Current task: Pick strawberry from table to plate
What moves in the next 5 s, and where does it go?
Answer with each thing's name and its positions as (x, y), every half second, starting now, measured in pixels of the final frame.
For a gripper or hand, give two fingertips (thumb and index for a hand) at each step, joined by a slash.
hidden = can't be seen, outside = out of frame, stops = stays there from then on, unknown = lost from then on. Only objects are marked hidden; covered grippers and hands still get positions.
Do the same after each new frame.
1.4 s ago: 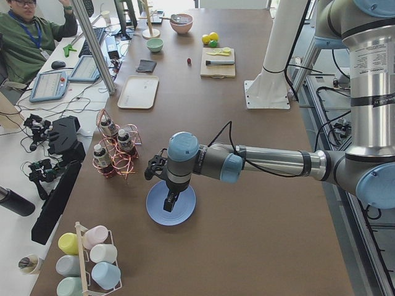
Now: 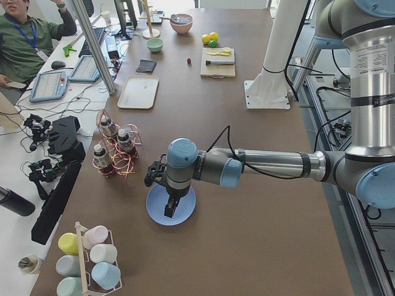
robot's left gripper: (171, 214)/(180, 193) (170, 212)/(179, 192) (170, 211)/(179, 191) (169, 208)/(178, 187) (169, 214)/(179, 193) (169, 234)/(179, 212) (167, 244)/(176, 222) (157, 240)/(164, 218) (161, 234)/(167, 213) (167, 232)/(172, 212) (170, 233)/(176, 213)
robot's right gripper: (194, 1)/outside (195, 1)/outside (195, 1)/outside (195, 0)/outside (195, 2)/outside (190, 6)/(189, 2) (183, 12)/(182, 8) (181, 20)/(181, 16) (181, 25)/(181, 21) stops

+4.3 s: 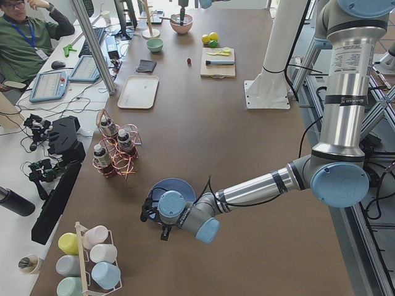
blue plate: (171, 202) (171, 202) (171, 201) (172, 194) (172, 186) (175, 166) (178, 135) (181, 104) (188, 91) (193, 84) (195, 87)
hand on the right: (31, 7)/(28, 2) (32, 7)/(28, 5) (33, 7)/(29, 7) (33, 8)/(29, 7) (33, 9)/(29, 8) (32, 11)/(28, 9) stops
robot's left gripper: (166, 233)/(171, 213) (169, 232)/(175, 212) (172, 235)/(177, 216) (176, 230)/(177, 224) (173, 216)/(174, 215) (164, 182)/(164, 182) (173, 149)/(173, 148) (181, 120)/(181, 120) (189, 101)/(189, 100) (197, 96)/(196, 96) (199, 98)/(198, 98)
robot's right gripper: (181, 25)/(181, 21) (180, 26)/(181, 22) (180, 26)/(181, 22) (181, 26)/(181, 21) (181, 25)/(182, 21) (181, 25)/(182, 21) (181, 27)/(181, 22) (181, 35)/(183, 30) (182, 43)/(184, 38) (185, 49)/(187, 43) (186, 54)/(188, 48)

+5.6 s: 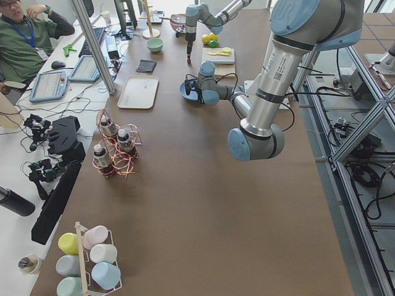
red strawberry: (189, 61) (189, 61) (188, 61) (188, 61) (188, 61) hidden hidden hidden (198, 91) stops
hand on the right: (30, 12)/(27, 11) (30, 12)/(27, 11) (35, 13)/(32, 11) (40, 14)/(38, 11) (43, 14)/(41, 11) (41, 14)/(39, 11) (39, 14)/(37, 11) stops
robot's left gripper: (199, 102)/(199, 102) (197, 106)/(196, 96) (196, 107)/(195, 95) (196, 107)/(195, 94) (193, 106)/(192, 93) (181, 112)/(182, 99) (167, 124)/(172, 111) (166, 139)/(170, 124) (167, 155)/(172, 139) (166, 159)/(171, 143) (166, 160)/(171, 143)
robot's right gripper: (187, 58)/(189, 52) (188, 60)/(189, 54) (187, 62)/(188, 56) (186, 63)/(187, 58) (183, 61)/(184, 59) (179, 61)/(180, 59) (184, 72)/(184, 69) (192, 83)/(192, 81) (194, 91)/(194, 88) (196, 94)/(196, 91) (196, 94)/(195, 88)

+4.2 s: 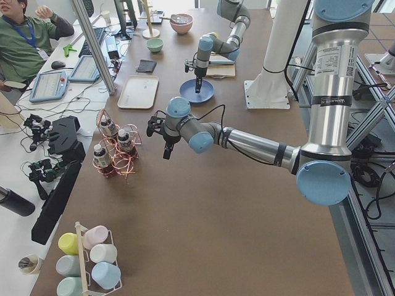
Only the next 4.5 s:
hand on the left: (7, 83)/(10, 88) (7, 83)/(10, 88) (7, 83)/(10, 88) (7, 82)/(9, 88) (6, 82)/(9, 88) (6, 82)/(9, 88) (6, 82)/(9, 88) (6, 82)/(9, 88) (17, 67)/(20, 73) (31, 47)/(35, 54)
hand on the right: (37, 14)/(35, 11) (37, 14)/(35, 11) (37, 13)/(35, 10) (36, 13)/(35, 10) (36, 13)/(34, 10) (36, 13)/(34, 10) (36, 13)/(34, 10) (36, 12)/(34, 9) (51, 24)/(52, 24) (71, 41)/(77, 43)
robot's left gripper: (166, 157)/(171, 141) (166, 160)/(171, 144) (166, 160)/(171, 144) (161, 173)/(168, 157) (154, 197)/(164, 179) (156, 207)/(166, 188) (157, 209)/(167, 190) (158, 211)/(167, 191) (158, 213)/(168, 193) (160, 215)/(169, 195)
robot's right gripper: (195, 93)/(195, 90) (196, 94)/(196, 91) (195, 90)/(195, 83) (183, 65)/(184, 58) (176, 37)/(175, 30) (178, 14)/(177, 8) (182, 5)/outside (186, 4)/outside (190, 3)/outside (190, 3)/outside

